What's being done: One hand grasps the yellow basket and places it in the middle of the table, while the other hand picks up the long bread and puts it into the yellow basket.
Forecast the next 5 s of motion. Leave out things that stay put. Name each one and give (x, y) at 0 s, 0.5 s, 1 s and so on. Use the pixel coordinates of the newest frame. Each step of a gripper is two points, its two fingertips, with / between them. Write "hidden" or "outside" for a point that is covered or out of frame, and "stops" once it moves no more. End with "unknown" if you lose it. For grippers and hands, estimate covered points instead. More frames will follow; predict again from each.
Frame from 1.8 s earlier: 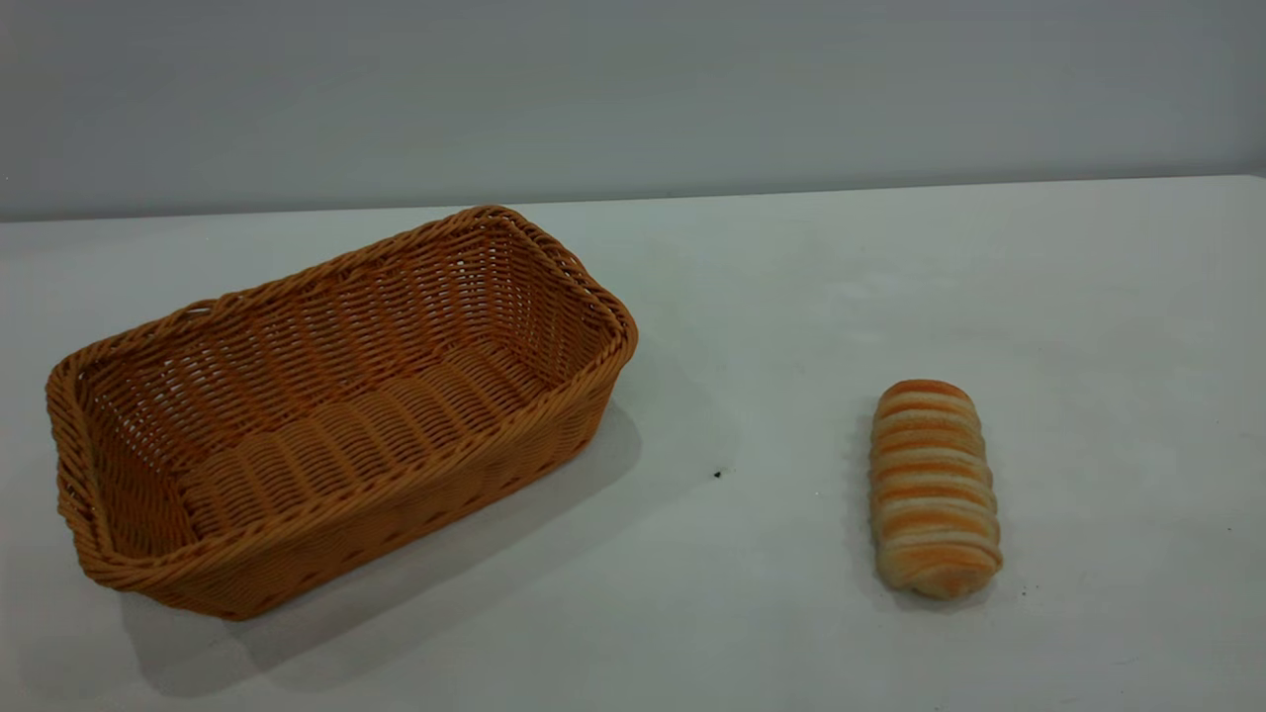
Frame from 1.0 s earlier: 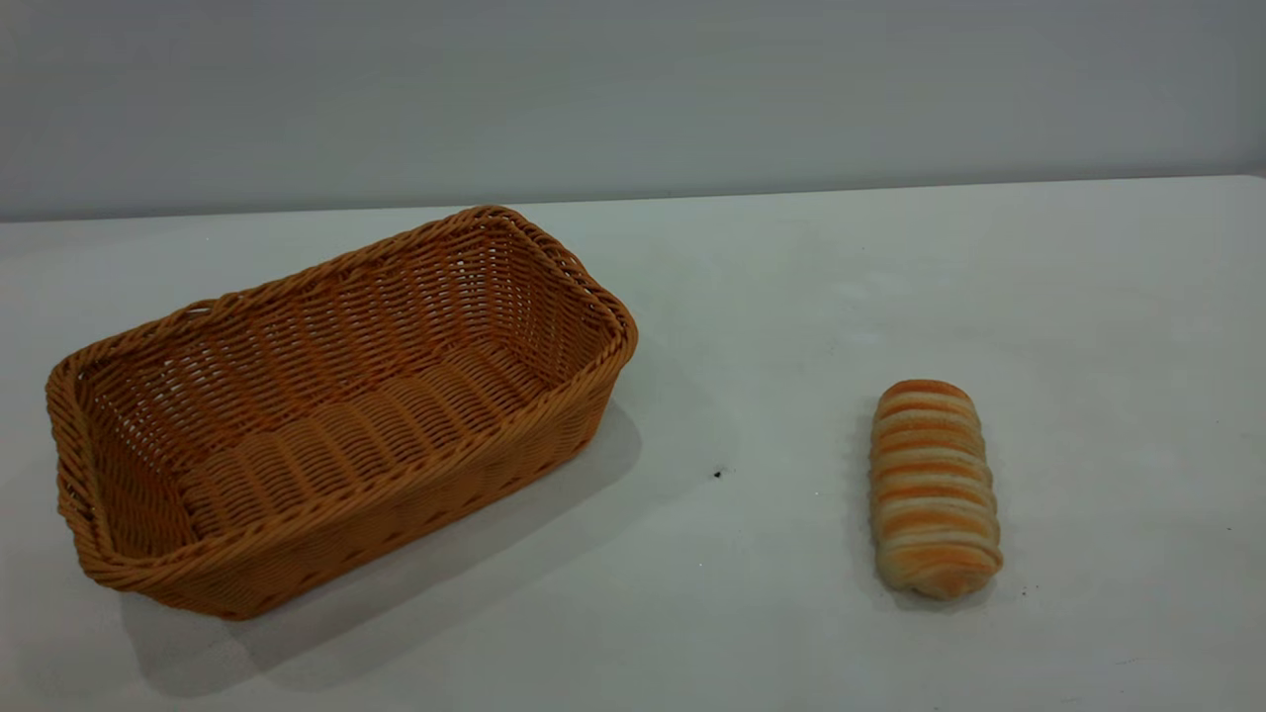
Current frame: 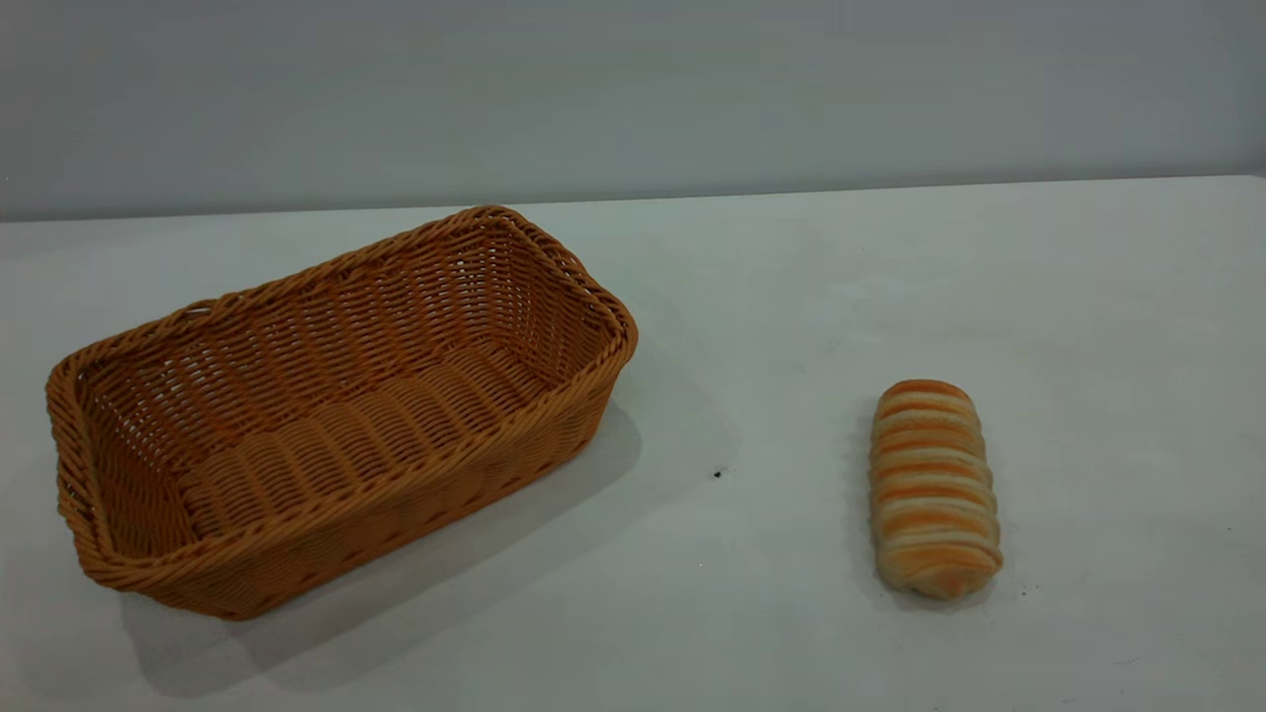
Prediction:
robot's left gripper: outside outside outside outside outside outside outside outside outside outside outside/(80, 410)

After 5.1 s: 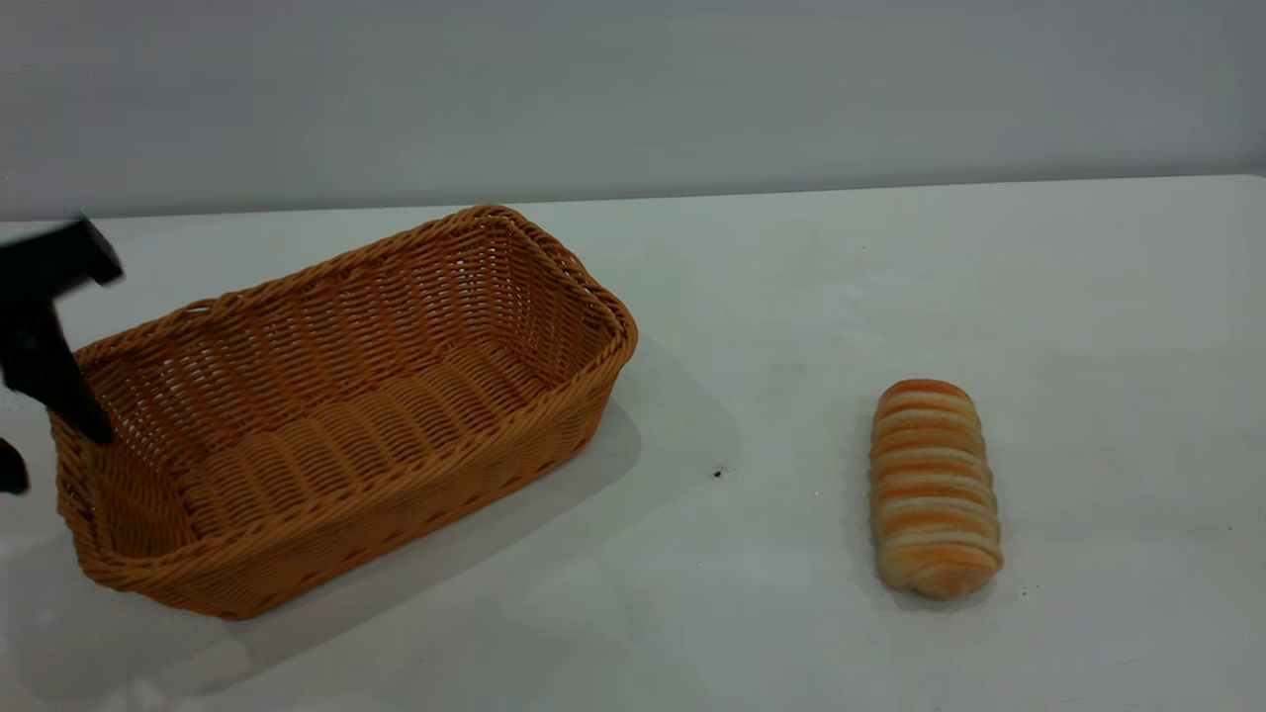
woven wicker basket: (342, 411) (347, 407) (372, 388) (499, 388) (506, 398) (502, 413) stops
robot's left gripper: (17, 480)/(104, 434) (78, 539)/(155, 495) (137, 487)/(156, 477) (258, 371)/(275, 371) (256, 399)/(285, 395) (190, 359)/(285, 351) (41, 107)/(147, 99) outside/(67, 16) outside outside outside/(31, 6)
robot's right gripper: outside outside outside outside outside outside outside outside (1018, 188)/(1073, 179) (961, 410)/(1011, 398) (927, 490)/(974, 476)

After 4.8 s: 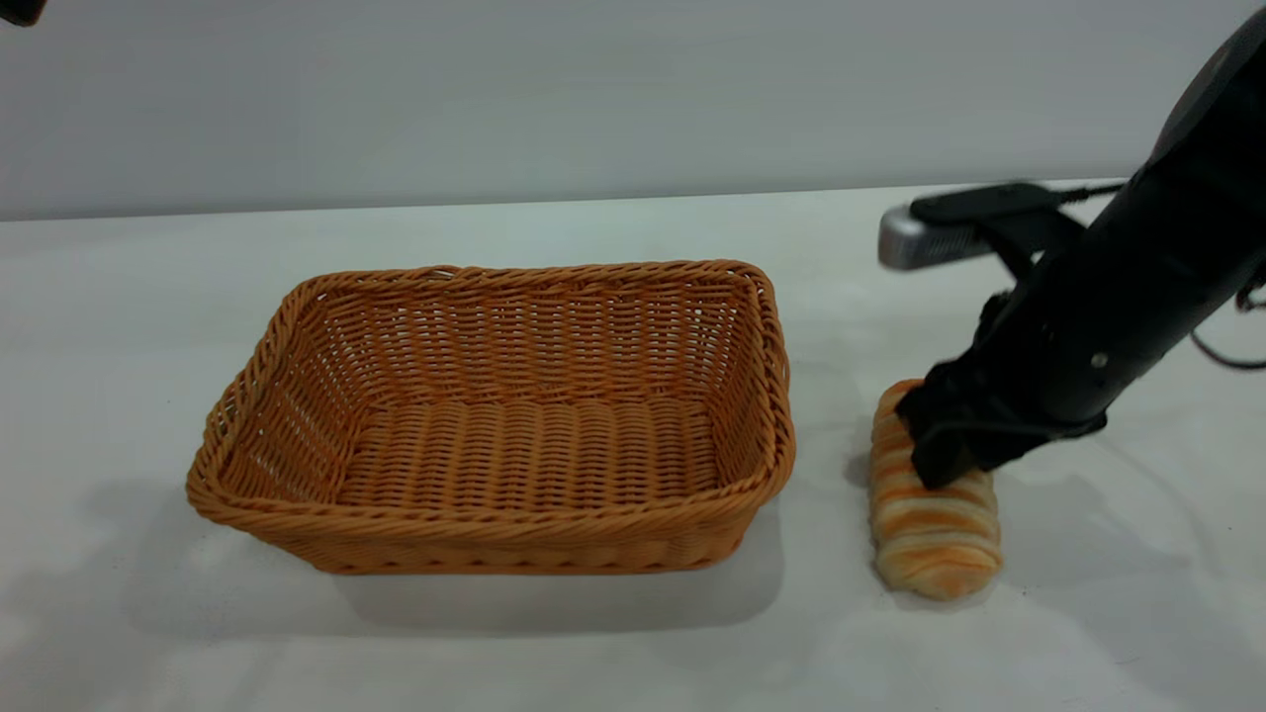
long ridged bread: (934, 489) (931, 485) (772, 451) (613, 418) (566, 417) (583, 436) (599, 454) stops
robot's left gripper: outside/(32, 4) outside/(23, 22) outside/(18, 29) outside/(12, 40) outside outside outside outside outside outside outside
robot's right gripper: (925, 468)/(976, 452) (946, 480)/(950, 479) (846, 214)/(849, 213) (542, 292)/(547, 291) (578, 297)/(619, 290) (1029, 197)/(1079, 187) outside outside outside outside outside

